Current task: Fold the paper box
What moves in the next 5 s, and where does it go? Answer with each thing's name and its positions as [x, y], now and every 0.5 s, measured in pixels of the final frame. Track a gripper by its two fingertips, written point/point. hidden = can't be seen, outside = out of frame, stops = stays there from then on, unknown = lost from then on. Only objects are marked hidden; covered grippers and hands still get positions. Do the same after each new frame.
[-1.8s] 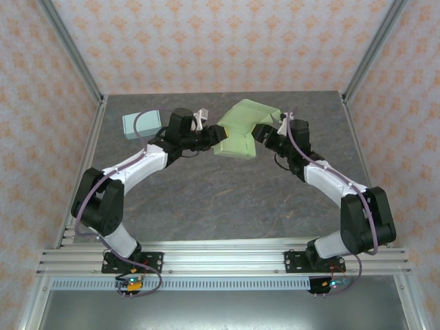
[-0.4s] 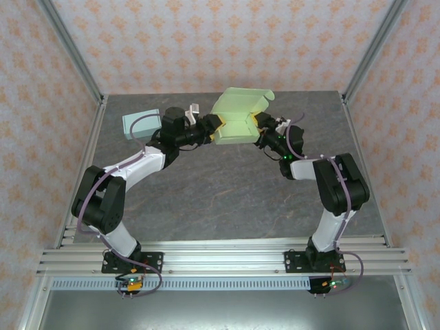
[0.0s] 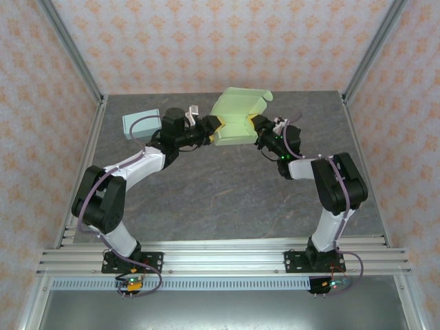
green paper box: [238, 116] [240, 121] [240, 133] [240, 146] [235, 148] [230, 148] [224, 152] [224, 152] [223, 153] stops
robot's left gripper: [221, 130]/[224, 124] [222, 134]/[225, 128] [222, 142]/[227, 137] [225, 153]/[231, 148] [214, 157]/[226, 151] [205, 159]/[220, 154] [195, 161]/[211, 156] [194, 147]/[209, 145] [200, 145]/[208, 145] [206, 149]/[213, 148] [204, 166]/[215, 165]
robot's right gripper: [248, 118]/[247, 125] [247, 126]/[251, 134] [254, 129]/[262, 137] [263, 142]/[275, 144] [263, 139]/[276, 139] [261, 146]/[274, 145] [254, 146]/[266, 142] [240, 137]/[250, 133] [236, 140]/[239, 139] [239, 145]/[243, 144] [240, 159]/[246, 158]

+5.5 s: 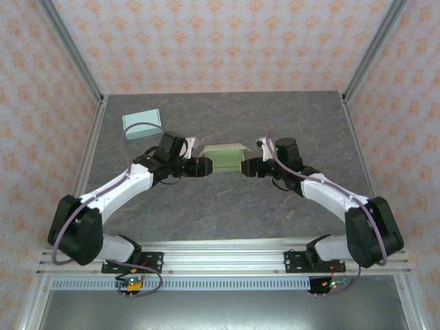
green paper box: [225, 157] [225, 159] [225, 161] [227, 165] stops
robot's left gripper: [197, 168]/[212, 167] [189, 136]/[206, 133] [188, 168]/[203, 167] [186, 158]/[202, 156] [196, 166]/[209, 165] [196, 168]/[209, 168] [196, 167]/[210, 168] [201, 164]/[213, 163] [203, 167]/[209, 165] [208, 163]/[210, 162] [206, 162]/[207, 162]
robot's right gripper: [241, 165]/[250, 162] [243, 133]/[256, 131] [246, 158]/[257, 154] [245, 162]/[257, 158] [245, 157]/[257, 156] [241, 163]/[253, 161] [244, 157]/[257, 155] [246, 149]/[258, 152] [240, 157]/[248, 158] [245, 155]/[255, 160] [240, 151]/[251, 159]

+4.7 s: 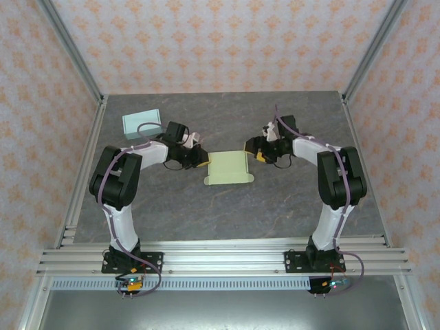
green paper box: [228, 168] [226, 164] [225, 157] [232, 162] [238, 167] [240, 167] [240, 166] [242, 158] [241, 162] [241, 165] [239, 167]
robot's left gripper: [208, 162]/[209, 162] [206, 162]/[207, 161] [193, 155]/[204, 150] [201, 153]/[214, 168] [213, 158]/[220, 176] [221, 167]/[227, 186] [224, 169]/[227, 179] [224, 162]/[228, 172] [224, 163]/[227, 173] stops
robot's right gripper: [244, 151]/[254, 157] [238, 154]/[247, 162] [233, 149]/[237, 156] [243, 146]/[246, 155] [248, 159]/[252, 169] [247, 160]/[251, 169] [245, 157]/[250, 169] [259, 134]/[265, 151] [260, 148]/[271, 149] [259, 151]/[268, 149] [258, 154]/[262, 153]

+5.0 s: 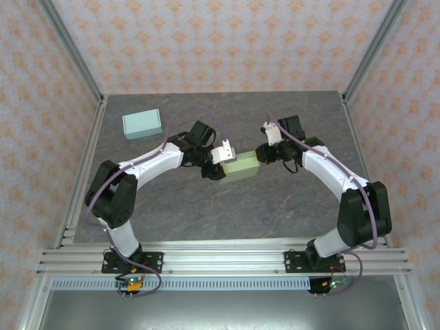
green paper box: [239, 167] [238, 166] [236, 164] [235, 162] [241, 158] [245, 155] [246, 157] [246, 156] [246, 155] [248, 156] [249, 157]
robot's left gripper: [224, 165]/[226, 175] [223, 163]/[226, 172] [218, 153]/[225, 165] [202, 150]/[213, 157] [206, 143]/[217, 147] [222, 146]/[228, 149] [230, 138]/[232, 139] [227, 143]/[230, 146] [229, 142]/[229, 142] [232, 144]/[233, 144] [233, 145]/[235, 146]
robot's right gripper: [258, 154]/[262, 153] [256, 153]/[258, 153] [260, 153]/[261, 153] [260, 155]/[261, 155] [265, 155]/[266, 155] [267, 153]/[268, 153] [268, 153]/[269, 153] [267, 151]/[268, 151] [267, 150]/[268, 150] [269, 150]/[271, 150] [271, 150]/[272, 151]

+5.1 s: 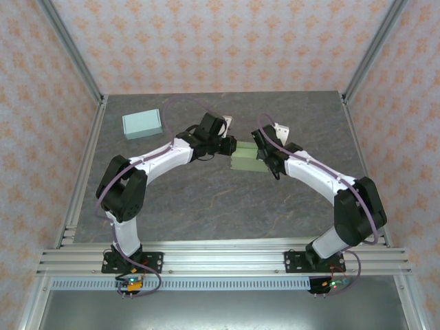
robot's left gripper: [233, 145]/[235, 146] [233, 149]/[235, 149] [233, 149]/[235, 150] [232, 151]/[233, 151] [231, 150]/[232, 151] [229, 150]/[234, 152] [221, 140]/[236, 143] [225, 149]/[237, 150] [226, 148]/[236, 150] [225, 148]/[236, 150] [222, 149]/[233, 150]
robot's right gripper: [271, 150]/[272, 151] [272, 151]/[273, 151] [272, 155]/[274, 156] [271, 152]/[280, 156] [273, 148]/[285, 170] [262, 153]/[263, 167] [263, 154]/[263, 163] [263, 154]/[263, 163] [271, 148]/[272, 162] [275, 155]/[279, 172] [265, 150]/[265, 174]

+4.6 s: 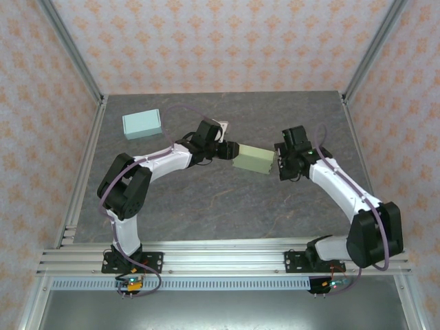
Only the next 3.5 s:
green paper box: [254, 159] [246, 154] [238, 149] [234, 148] stops
robot's left gripper: [225, 148]/[236, 150] [222, 149]/[233, 150] [193, 139]/[209, 138] [146, 134]/[172, 131] [117, 146]/[144, 142] [121, 162]/[146, 158] [130, 159]/[154, 156] [132, 157]/[156, 154]
robot's right gripper: [278, 152]/[282, 171] [263, 150]/[262, 173] [247, 141]/[248, 151] [260, 142]/[263, 165] [294, 119]/[322, 126] [304, 156]/[329, 163] [297, 153]/[320, 158] [299, 151]/[322, 157]

